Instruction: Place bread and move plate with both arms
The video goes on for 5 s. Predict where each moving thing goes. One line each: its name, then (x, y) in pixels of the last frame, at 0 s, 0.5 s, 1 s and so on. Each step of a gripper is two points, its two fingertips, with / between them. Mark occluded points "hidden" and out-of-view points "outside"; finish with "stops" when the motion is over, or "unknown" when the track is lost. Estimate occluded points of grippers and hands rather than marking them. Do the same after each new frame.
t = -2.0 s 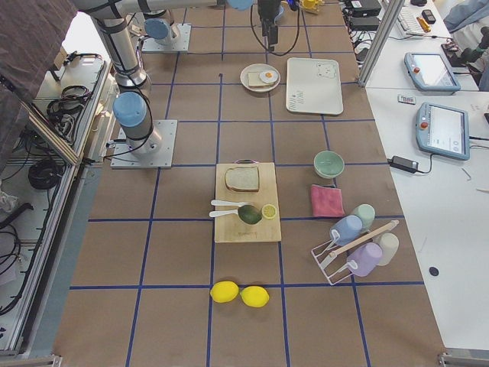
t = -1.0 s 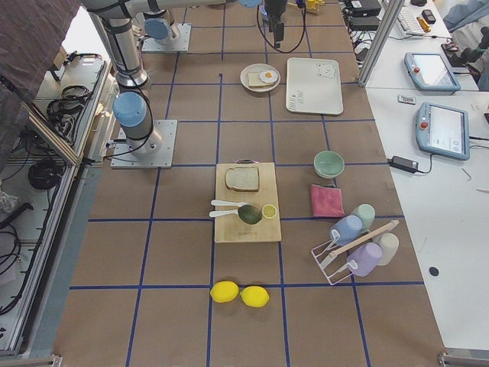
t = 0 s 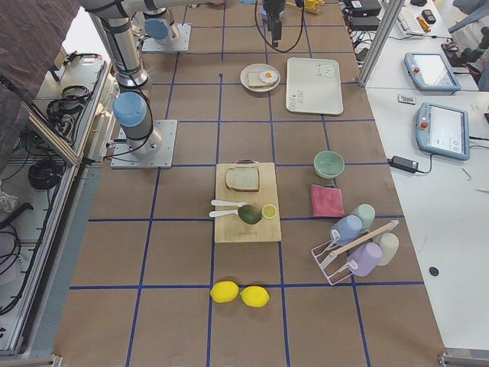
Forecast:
loose bread slice: (242, 179) (242, 179) (242, 179) (242, 179) (242, 179) (242, 179) (242, 179) (242, 179) (244, 171) (247, 157) (251, 142)
robot's right gripper: (271, 31)/(274, 46) (269, 32)/(272, 47) (269, 35)/(273, 50) (266, 76)/(267, 91) (262, 121)/(263, 133) (252, 148)/(253, 160) (244, 160)/(245, 169) (243, 165)/(243, 171) (242, 169)/(242, 170) (242, 167)/(242, 168) (248, 145)/(248, 145)

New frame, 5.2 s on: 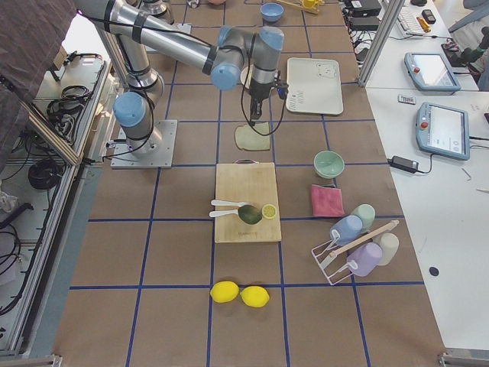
loose bread slice: (252, 137) (255, 114) (259, 91) (261, 71) (260, 72) stops
robot's left gripper: outside outside outside outside outside/(255, 0) outside/(255, 0) outside/(255, 1) outside/(255, 4) (251, 7)/(255, 16) (252, 27)/(256, 36) (254, 44)/(257, 51)
robot's right gripper: (252, 127)/(252, 127) (252, 77)/(252, 77) (257, 64)/(257, 65) (259, 64)/(259, 65) (256, 63)/(256, 63) (258, 55)/(258, 64) (268, 52)/(270, 66) (265, 51)/(268, 66) (271, 40)/(275, 55) stops

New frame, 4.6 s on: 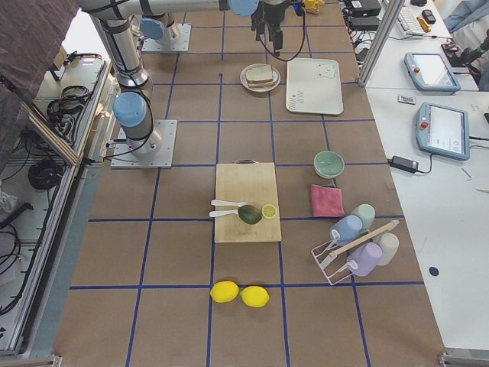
loose bread slice: (259, 74) (259, 74) (259, 74) (259, 74) (259, 74) (264, 72) (270, 66) (281, 58) (297, 65) (313, 71) (313, 74)
white plate with bread and egg: (260, 78) (260, 78) (260, 78) (260, 78) (260, 78) (264, 75) (270, 69) (281, 61) (298, 68) (314, 74) (314, 77)
robot's left gripper: (252, 31)/(256, 40) (255, 47)/(258, 53) (258, 57)/(259, 63) (257, 63)/(258, 68) (258, 65)/(258, 69) (263, 64)/(263, 65) (269, 53)/(269, 53) (279, 43)/(279, 43) (301, 48)/(301, 49) (312, 63)/(312, 63) (310, 64)/(311, 66)

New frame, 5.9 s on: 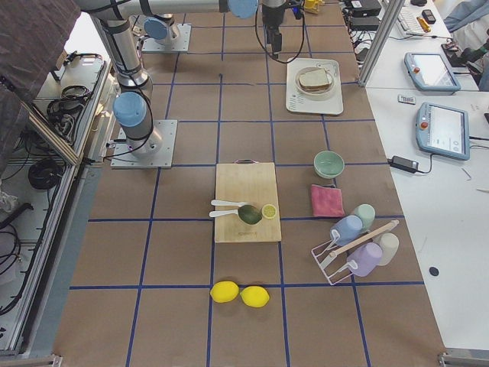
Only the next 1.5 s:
robot's left gripper: (294, 13)/(296, 19) outside/(272, 2) outside outside

